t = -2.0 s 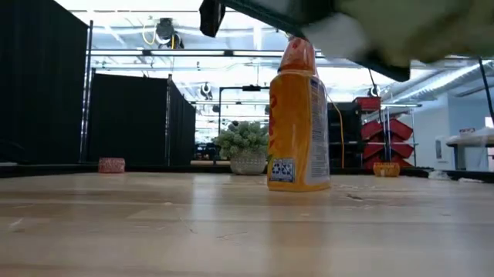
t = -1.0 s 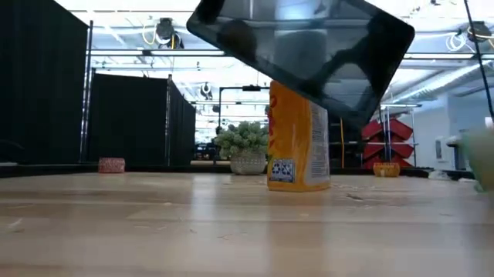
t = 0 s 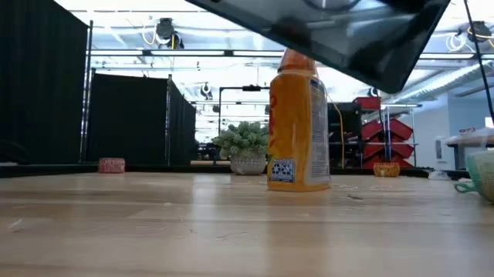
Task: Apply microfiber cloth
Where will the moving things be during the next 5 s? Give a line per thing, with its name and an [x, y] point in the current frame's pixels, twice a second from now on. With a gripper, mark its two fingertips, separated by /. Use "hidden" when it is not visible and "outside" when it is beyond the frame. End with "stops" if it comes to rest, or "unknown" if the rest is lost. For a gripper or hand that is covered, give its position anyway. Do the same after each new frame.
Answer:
teal-backed tablet: [324, 4] [332, 14] hidden hidden hidden hidden hidden hidden hidden hidden [255, 0]
yellow-green microfiber cloth: [488, 176] [488, 176] [488, 176] [488, 176] [488, 176] [488, 176] hidden [467, 187] hidden hidden hidden
left gripper: outside [215, 11]/[221, 5] outside outside outside outside outside [471, 196]/[491, 189] outside outside outside

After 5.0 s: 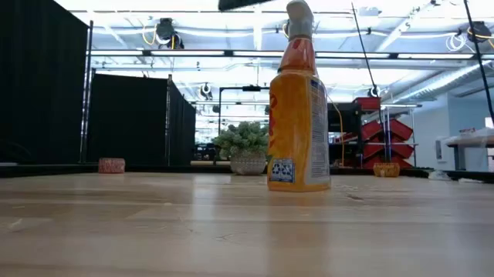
teal-backed tablet: [255, 0] hidden hidden hidden hidden hidden hidden hidden hidden [405, 37] [452, 76]
yellow-green microfiber cloth: hidden hidden [238, 45] [288, 14] [264, 6] [278, 24] [258, 44] [239, 35] [203, 23] [200, 46] [167, 88]

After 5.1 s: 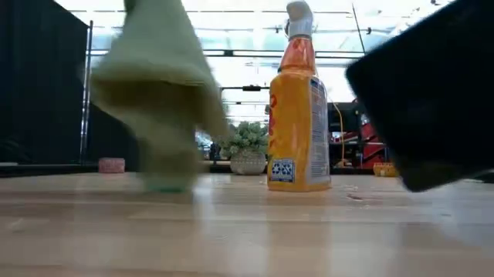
teal-backed tablet: [463, 86] [442, 94] [374, 35] [239, 4] [236, 4] [232, 4] [226, 5] [209, 8] [190, 13] [173, 30] [207, 93]
yellow-green microfiber cloth: [157, 96] [137, 106] [83, 160] [81, 165] stops
left gripper: [130, 9]/[139, 2] [147, 30]/[137, 28] outside outside outside outside outside outside outside outside [222, 62]/[217, 57]
right gripper: outside outside outside outside outside outside [269, 25]/[273, 17] outside outside outside [366, 84]/[371, 86]

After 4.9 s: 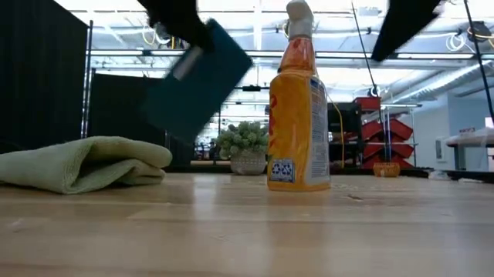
teal-backed tablet: [197, 82] [227, 115] [224, 108] [218, 86] [226, 76] [228, 75] [228, 75] [228, 75] [228, 76] [230, 74] [236, 64]
orange Lysol spray bottle: [299, 110] [302, 109] [311, 105] [318, 101] [317, 101] [317, 101] [314, 101] [310, 101] stops
left gripper: [212, 51]/[207, 46] [246, 81]/[241, 76] [246, 70]/[241, 65] [235, 45]/[230, 40] [238, 36]/[233, 31] [240, 36]/[235, 32] [241, 37]/[235, 32] [240, 36]/[235, 32] [241, 37]/[235, 32] [243, 35]/[237, 30] [248, 25]/[243, 22]
right gripper: [373, 58]/[378, 61] [344, 136]/[349, 138] [347, 116]/[355, 120] [383, 55]/[389, 58] [368, 16]/[377, 37] [376, 51]/[381, 76] [380, 89]/[382, 107] [373, 118]/[377, 124] [360, 62]/[362, 85] [339, 1]/[343, 39] [303, 2]/[320, 27]

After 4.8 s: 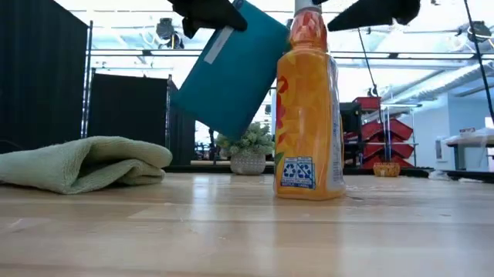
teal-backed tablet: [233, 68] [241, 57] [269, 37] [283, 29] [280, 32] [263, 42] [228, 50] [193, 58] [164, 62] [142, 64] [133, 63]
orange Lysol spray bottle: [309, 102] [302, 102] [298, 101] [295, 101] [296, 100] [301, 100] [311, 102] [321, 104] [302, 109] [287, 113] [287, 113]
left gripper: [246, 28]/[241, 25] [250, 21]/[246, 18] [271, 7]/[274, 5] [276, 0]/[282, 0] [276, 3]/[281, 2] [268, 14]/[271, 11] [237, 18]/[236, 14] [205, 22]/[201, 18] [182, 27]/[177, 22] [163, 28]/[158, 23] [153, 27]/[148, 22]
right gripper: [313, 2]/[327, 28] [288, 3]/[309, 26] [280, 1]/[301, 18] [276, 1]/[299, 15] [277, 5]/[300, 16] [282, 9]/[303, 21] [297, 20]/[313, 25] [313, 30]/[322, 30] [305, 34]/[312, 58] [268, 30]/[280, 76] [162, 123]/[197, 137]

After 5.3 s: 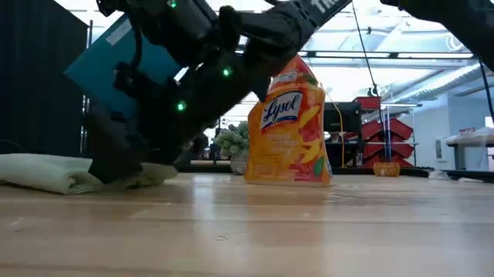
teal-backed tablet: [127, 63] [134, 55] [141, 41] [186, 18] [194, 6] [190, 4] [208, 1] [200, 0] [199, 0] [201, 0] hidden
yellow-green microfiber cloth: [81, 173] [115, 136] [158, 70] [198, 7] [186, 12] [147, 28] hidden [116, 73] [167, 32] [180, 32] [143, 77]
left gripper: [147, 27]/[142, 22] [150, 15]/[145, 10] [152, 6]/[147, 2] outside outside outside outside outside outside outside outside
right gripper: [99, 178]/[147, 174] [176, 108]/[209, 107] [238, 52]/[259, 54] outside outside outside outside outside outside outside outside

